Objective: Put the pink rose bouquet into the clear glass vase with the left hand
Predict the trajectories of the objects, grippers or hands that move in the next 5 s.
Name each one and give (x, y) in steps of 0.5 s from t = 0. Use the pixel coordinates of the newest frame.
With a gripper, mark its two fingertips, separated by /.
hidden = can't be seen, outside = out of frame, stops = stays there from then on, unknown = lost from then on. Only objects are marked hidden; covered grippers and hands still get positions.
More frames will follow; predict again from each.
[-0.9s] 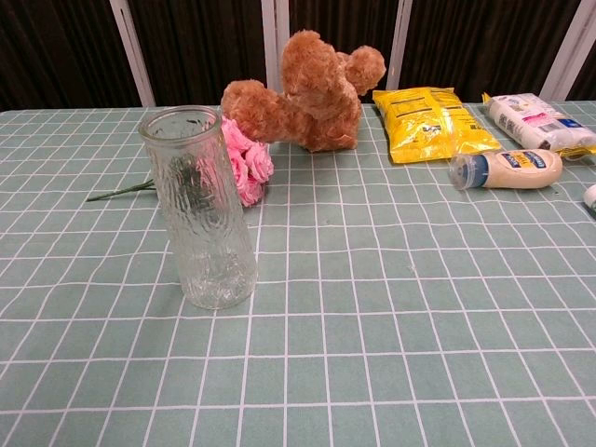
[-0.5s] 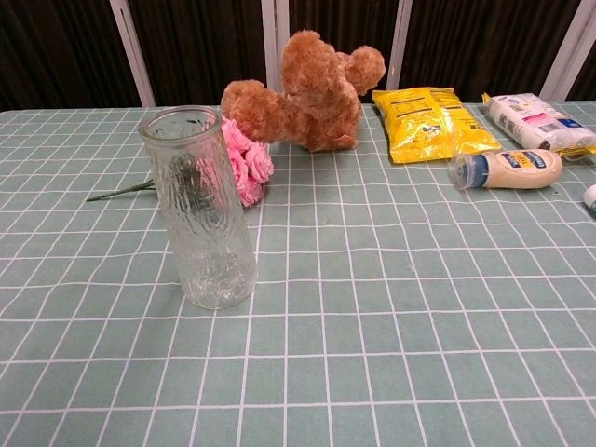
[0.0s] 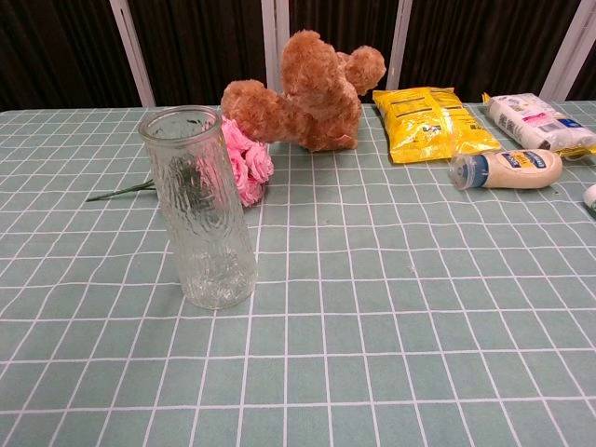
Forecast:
pink rose bouquet: (205, 170) (205, 170) (205, 170) (205, 170) (205, 170) (206, 168) (203, 160) (183, 127) (74, 23) (83, 5) (168, 3)
left gripper: outside outside (114, 180)/(127, 117) (151, 194)/(170, 133) (179, 197)/(200, 145) (191, 187)/(203, 156) (191, 172)/(197, 157) (173, 137)/(179, 124) (74, 34)/(71, 19) outside outside

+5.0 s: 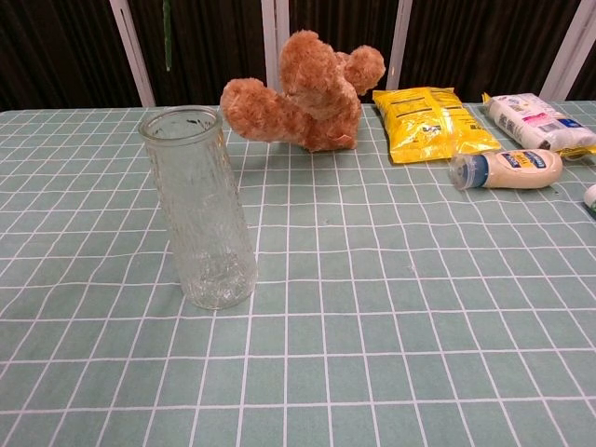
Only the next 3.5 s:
pink rose bouquet: (168, 3) (187, 6) (186, 18) (160, 50) (141, 72) (132, 76) (127, 79) (127, 79)
left gripper: outside outside (185, 22)/(178, 9) (171, 76)/(163, 55) (134, 115)/(132, 73) outside outside outside

